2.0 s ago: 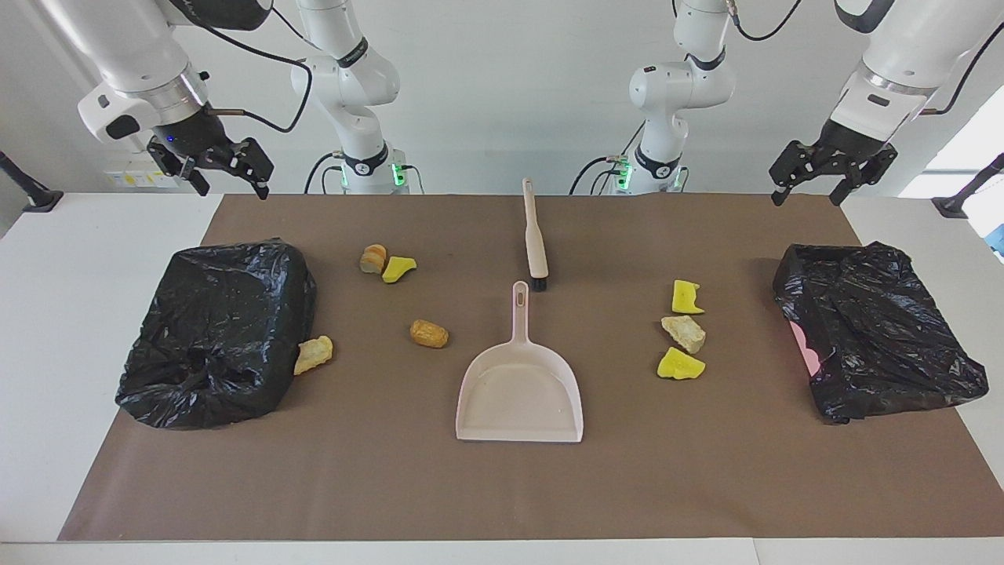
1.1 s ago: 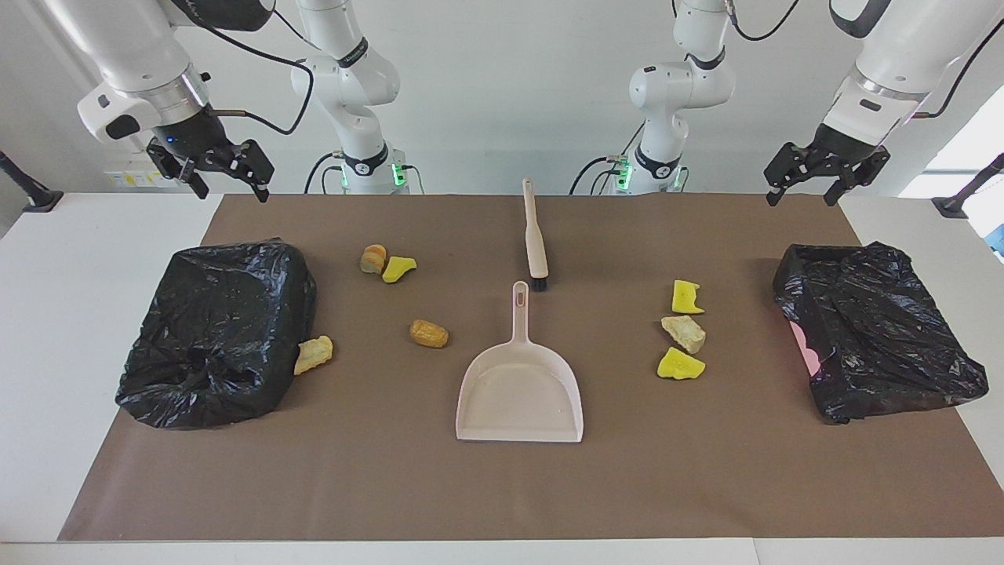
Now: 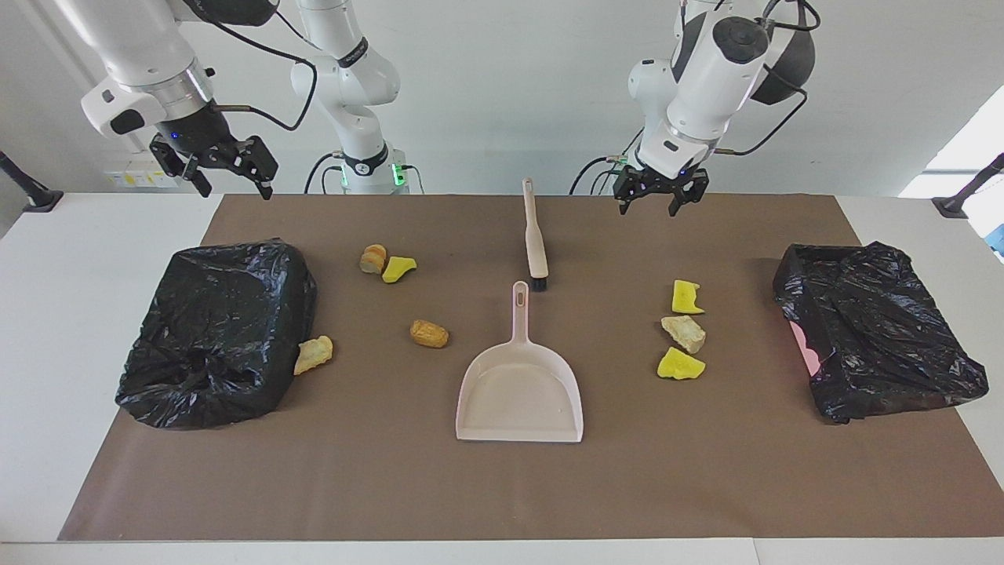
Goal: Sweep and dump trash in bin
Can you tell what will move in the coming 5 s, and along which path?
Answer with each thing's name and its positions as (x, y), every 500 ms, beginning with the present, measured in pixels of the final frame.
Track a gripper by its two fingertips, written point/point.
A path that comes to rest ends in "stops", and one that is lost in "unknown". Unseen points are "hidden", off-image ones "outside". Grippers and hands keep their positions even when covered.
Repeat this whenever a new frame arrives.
pink dustpan: (519, 385) (519, 385) (519, 385) (519, 385) (519, 385) (519, 385) (519, 385) (518, 384) (517, 376) (525, 359) (519, 337)
beige hand brush: (535, 240) (535, 240) (535, 240) (535, 241) (541, 244) (609, 251) (667, 261) (706, 273) (717, 285) (705, 313) (726, 331)
robot's left gripper: (588, 213)/(631, 214) (526, 207)/(564, 208) (514, 210)/(550, 211) (526, 214)/(539, 215) (553, 218)/(563, 219) (612, 212)/(623, 213) (675, 232)/(686, 231) (713, 246)/(723, 241) (684, 258)/(693, 253) (675, 280)/(685, 277) (695, 293)/(706, 291)
robot's right gripper: (211, 189)/(268, 191) (262, 215)/(319, 212) (329, 254)/(383, 251) (402, 299)/(452, 297) (475, 320)/(521, 320) (497, 330)/(540, 331) (510, 324)/(540, 324) (512, 318)/(527, 318) (501, 307)/(516, 306) (470, 303)/(482, 295) (452, 308)/(459, 296)

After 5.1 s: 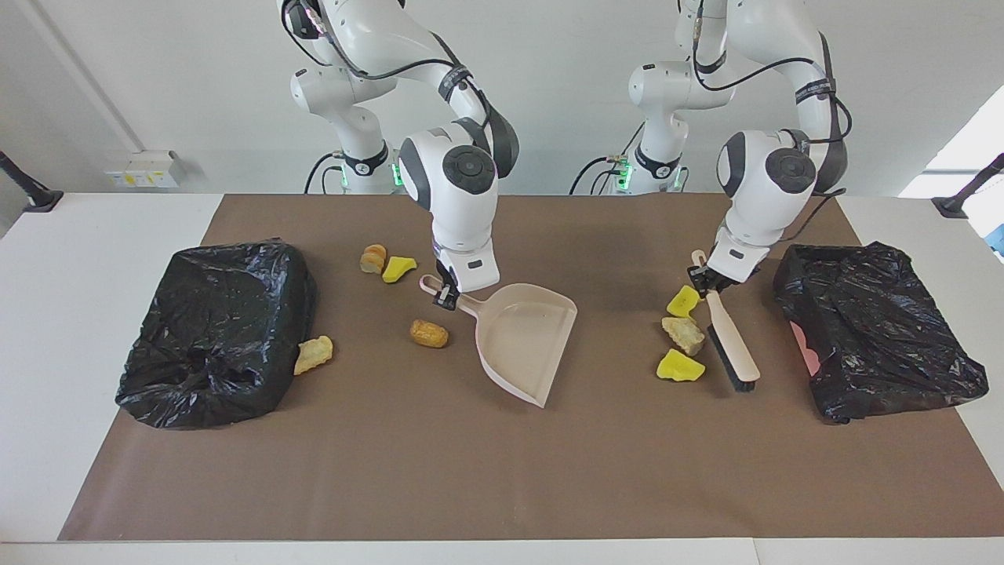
beige hand brush: (730, 333) (733, 338) (698, 345) (622, 332) (577, 317) (641, 300) (717, 279) (697, 275) (621, 281) (571, 286) (564, 292)
notched yellow sponge piece: (682, 303) (684, 303) (684, 303) (684, 303) (684, 303) (684, 303) (684, 303) (665, 305) (606, 309) (551, 309) (527, 313)
pale bread chunk with brown crust: (682, 334) (682, 334) (663, 331) (607, 315) (561, 302) (554, 300) (554, 300) (554, 299) (551, 297) (536, 295) (519, 295)
yellow sponge chunk: (679, 367) (679, 367) (660, 368) (592, 359) (535, 349) stops
robot's left gripper: (704, 296)/(715, 294) (715, 303)/(726, 301) (667, 308)/(678, 307) (595, 294)/(606, 295) (545, 275)/(555, 276) (635, 269)/(645, 266) (698, 240)/(707, 236) (663, 248)/(672, 245) (590, 245)/(600, 245) (546, 255)/(556, 256) (541, 258)/(551, 258)

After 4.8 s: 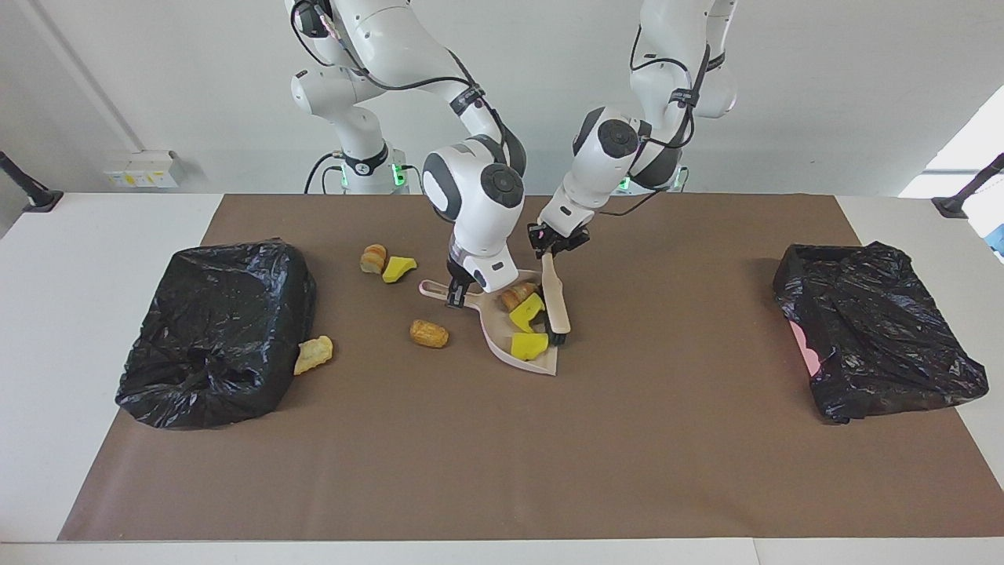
pink dustpan: (516, 317) (515, 317) (496, 318) (449, 306) (393, 291) (306, 273) (219, 270) (173, 278) (164, 277) (154, 273) (151, 270)
beige hand brush: (552, 289) (587, 294) (605, 268) (557, 252) (529, 250) stops
notched yellow sponge piece: (525, 312) (527, 314) (510, 315) (465, 301) (411, 286) (326, 268) (241, 267) (204, 277) (221, 284) (235, 295) (236, 301)
pale bread chunk with brown crust: (519, 295) (518, 295) (499, 295) (454, 281) (400, 266) (315, 249) (233, 246) (195, 256) (209, 260) (245, 262) (264, 262)
yellow sponge chunk: (529, 345) (525, 346) (505, 348) (459, 336) (406, 324) (317, 307) (229, 303) (192, 311) (206, 312) (225, 328) (228, 341)
robot's left gripper: (538, 258)/(548, 259) (569, 261)/(580, 261) (587, 227)/(598, 226) (534, 219)/(544, 218) (511, 218)/(521, 217) (510, 222)/(520, 222) (506, 226)/(533, 224) (546, 258)/(583, 251) (624, 276)/(662, 269) (694, 274)/(734, 271) (751, 253)/(796, 251)
robot's right gripper: (451, 306)/(454, 294) (451, 306)/(454, 294) (425, 302)/(429, 290) (371, 290)/(376, 277) (313, 288)/(317, 273) (224, 266)/(231, 251) (117, 254)/(125, 240) (62, 260)/(70, 245) (62, 259)/(65, 244) (53, 250)/(57, 236) (42, 248)/(48, 234)

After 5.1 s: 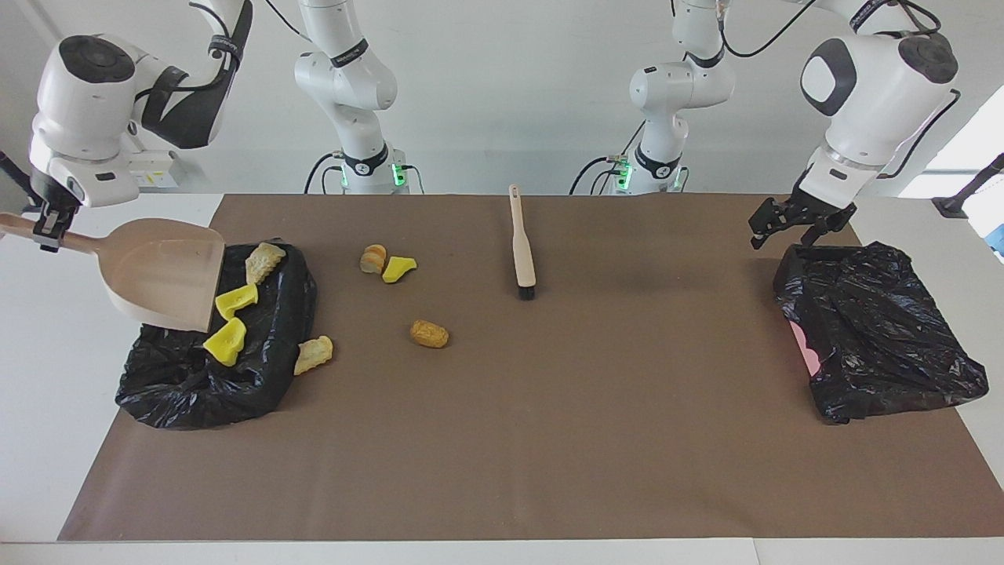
pink dustpan: (152, 270) (185, 264) (218, 268) (249, 281) (299, 304) (373, 310) (439, 316) (485, 348) (505, 379) (526, 399) (530, 403)
robot's left gripper: (760, 245)/(807, 243) (787, 208)/(840, 207) (785, 209)/(837, 208) (787, 182)/(842, 181) (786, 169)/(839, 168) stops
robot's right gripper: (49, 248)/(56, 235) (86, 251)/(93, 238) (137, 253)/(146, 241) (198, 258)/(211, 247) (266, 253)/(282, 245) (343, 244)/(358, 239) (425, 243)/(441, 240) (479, 283)/(494, 282) (509, 332)/(524, 332) (515, 333)/(543, 332) (509, 299)/(554, 296)

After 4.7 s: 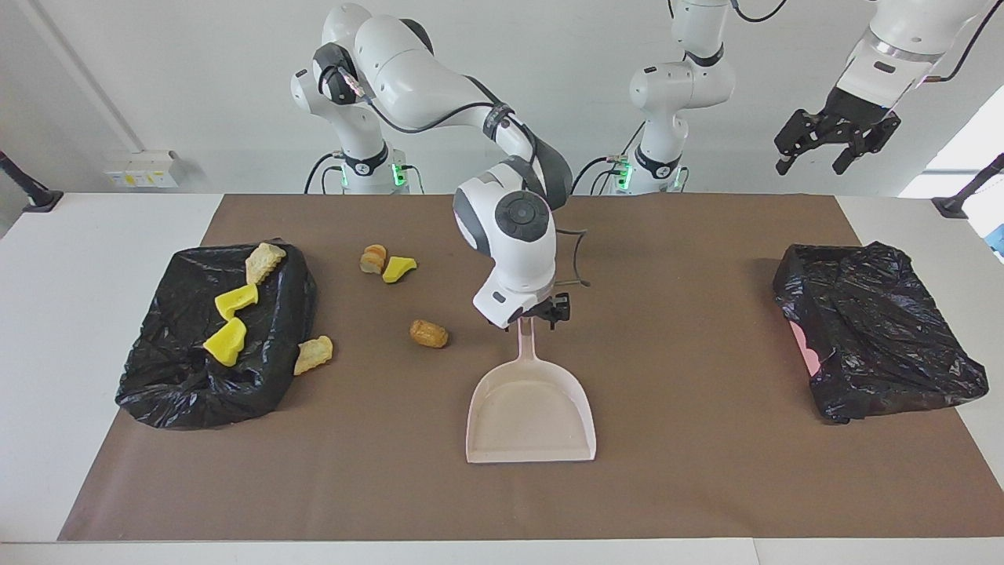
pink dustpan: (530, 403) (530, 403) (530, 403) (530, 403) (530, 403) (530, 403) (530, 403) (536, 401) (551, 391) (576, 367) (571, 345)
beige hand brush: hidden hidden (522, 250) (522, 250) (522, 250) (522, 250) (517, 248) (446, 241) (378, 230) (367, 221) (374, 233)
robot's left gripper: (786, 170)/(839, 168) (786, 170)/(839, 168) (777, 177)/(833, 177) (708, 266)/(761, 265) (617, 309)/(667, 311) (525, 334)/(572, 337) (507, 340)/(551, 344) (522, 337)/(538, 338) (558, 325)/(572, 328) (616, 301)/(628, 311) (623, 302)/(631, 314)
robot's right gripper: (509, 328)/(550, 326) (514, 279)/(559, 277) (511, 246)/(551, 244) (505, 217)/(543, 216) (504, 215)/(532, 215) (510, 217)/(523, 216) (486, 206)/(497, 207) (434, 193)/(444, 197) (399, 183)/(408, 189) (388, 184)/(396, 190) (405, 205)/(414, 209)

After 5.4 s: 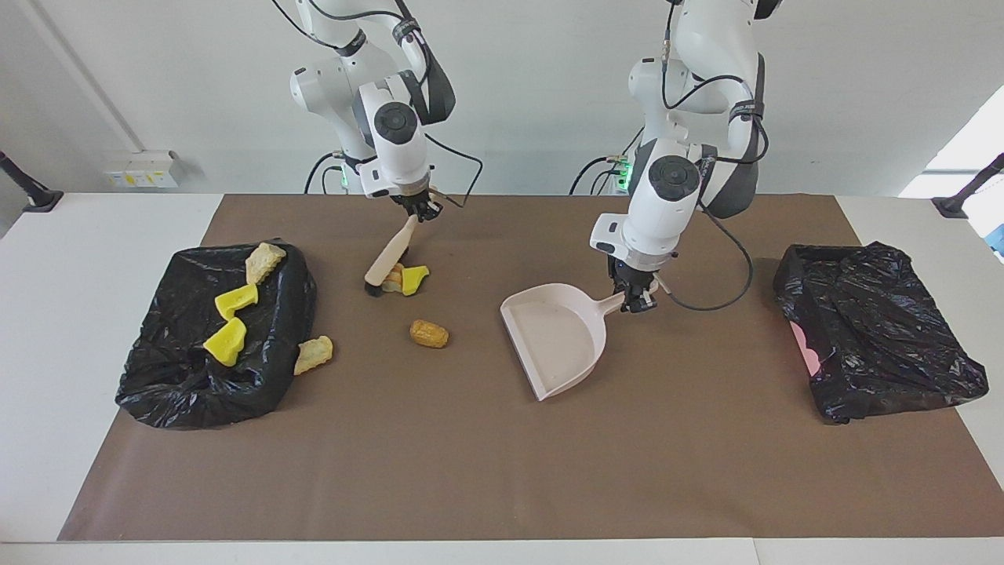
beige hand brush: (392, 253) (471, 290) (519, 283) (465, 271) (377, 277) (309, 288) (338, 300) (367, 308) (345, 321) (344, 341) (373, 348)
striped croissant piece: (392, 279) (479, 322) (551, 322) (553, 331) stops
small yellow sponge wedge: (413, 278) (498, 304) (552, 295) (551, 304) stops
small golden bread roll: (428, 333) (465, 357) stops
flat pale bread scrap: (314, 355) (314, 355) (314, 355) (314, 355) (314, 355) (314, 355) (341, 365) (359, 371) (362, 371) (379, 365) (395, 359)
robot's right gripper: (429, 234)/(438, 239) (478, 253)/(489, 255) (518, 244)/(529, 244) (479, 222)/(490, 222) (392, 231)/(404, 235) (320, 245)/(331, 249) (319, 263)/(331, 266) (386, 262)/(397, 262) (333, 276)/(346, 276) (316, 302)/(329, 302) (401, 305)/(413, 303)

